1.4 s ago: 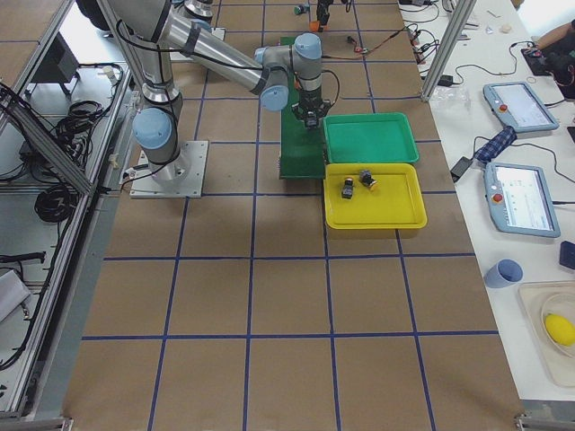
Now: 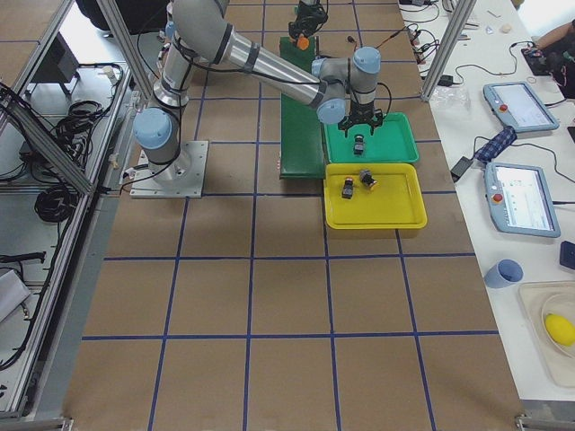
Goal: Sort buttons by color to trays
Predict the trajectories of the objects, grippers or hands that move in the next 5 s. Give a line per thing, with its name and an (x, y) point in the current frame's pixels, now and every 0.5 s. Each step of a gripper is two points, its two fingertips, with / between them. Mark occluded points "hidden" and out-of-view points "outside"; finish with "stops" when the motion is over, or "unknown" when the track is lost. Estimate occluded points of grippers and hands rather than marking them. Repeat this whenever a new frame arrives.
orange cylinder: (303, 41) hidden hidden hidden hidden hidden (300, 105) (301, 109) (301, 114) (302, 119) (302, 122)
robot's left gripper: (303, 47)/(295, 48) (303, 54)/(293, 54) (314, 41)/(295, 43) (320, 16)/(303, 19) (315, 5)/(305, 11) (309, 0)/(306, 9) (301, 4)/(302, 12) (299, 8)/(302, 15) (301, 13)/(303, 17) (305, 8)/(306, 12) (307, 6)/(305, 10)
robot's right gripper: (346, 135)/(369, 133) (313, 130)/(338, 128) (292, 136)/(316, 134) (291, 136)/(315, 134) (292, 136)/(315, 134) (296, 137)/(320, 136) (299, 134)/(322, 133) (296, 134)/(319, 133) stops

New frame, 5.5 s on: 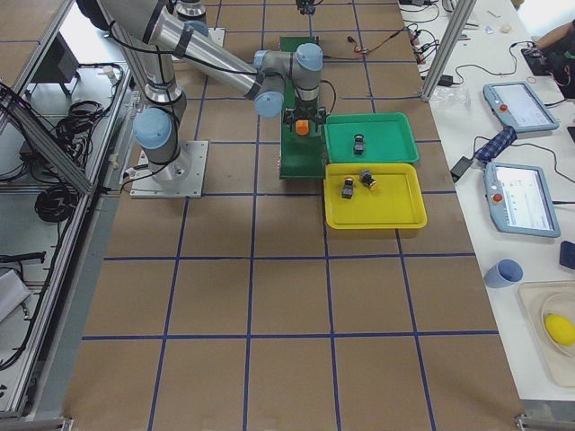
green push button with black body: (306, 10) (307, 24) (306, 35) (300, 39) (297, 41) hidden hidden hidden hidden hidden hidden
orange cylinder: (302, 125) (302, 128) (302, 131) (303, 133) (303, 136) (303, 140) (303, 144) (303, 147) (304, 151) (304, 156) (304, 160)
orange cylinder: hidden hidden hidden hidden hidden (299, 92) hidden hidden hidden hidden (302, 111)
robot's left gripper: (309, 11)/(303, 14) (312, 32)/(304, 35) (313, 46)/(304, 47) (304, 49)/(295, 50) (309, 45)/(290, 46) (311, 34)/(293, 40) (304, 20)/(292, 30) outside/(292, 1) outside outside outside

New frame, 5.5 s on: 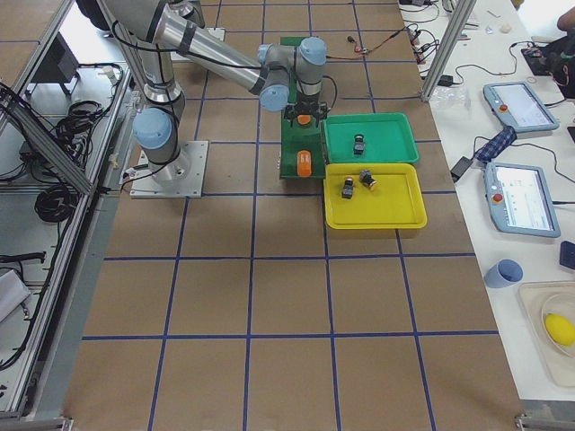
orange cylinder: (304, 163) (305, 168) (303, 187) (302, 208) (302, 214) stops
orange cylinder: (303, 114) (303, 117) (302, 121) (302, 124) (302, 128) (303, 131) (303, 135) (304, 139) (304, 144) (304, 148) (304, 152)

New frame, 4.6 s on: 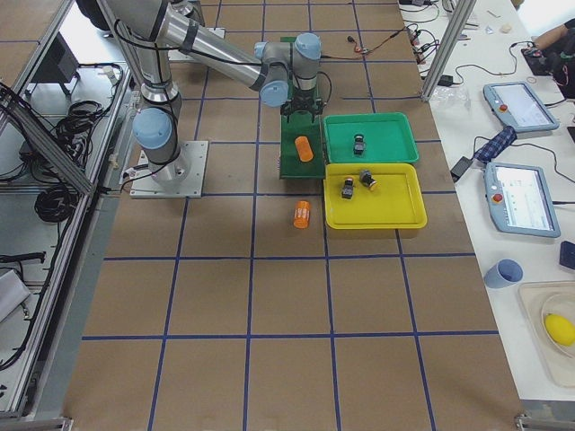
green push button with black body: hidden (302, 109) (301, 110) (309, 117) (323, 128) (337, 139) (343, 144) stops
orange cylinder: (302, 214) (302, 214) (302, 214) (302, 214) (302, 214) (302, 214) (294, 217) (280, 222) (266, 227) stops
orange cylinder: (304, 149) (304, 153) (304, 157) (305, 163) (305, 170) (305, 177) (305, 185) (307, 193) (308, 201) stops
robot's right gripper: (289, 122)/(312, 122) (289, 118)/(311, 118) (291, 117)/(309, 117) (296, 118)/(306, 118) (321, 115)/(331, 114) (340, 139)/(351, 138) (334, 132)/(358, 133) (323, 94)/(346, 101) (314, 71)/(329, 86) (310, 62)/(317, 80) (310, 59)/(316, 77)

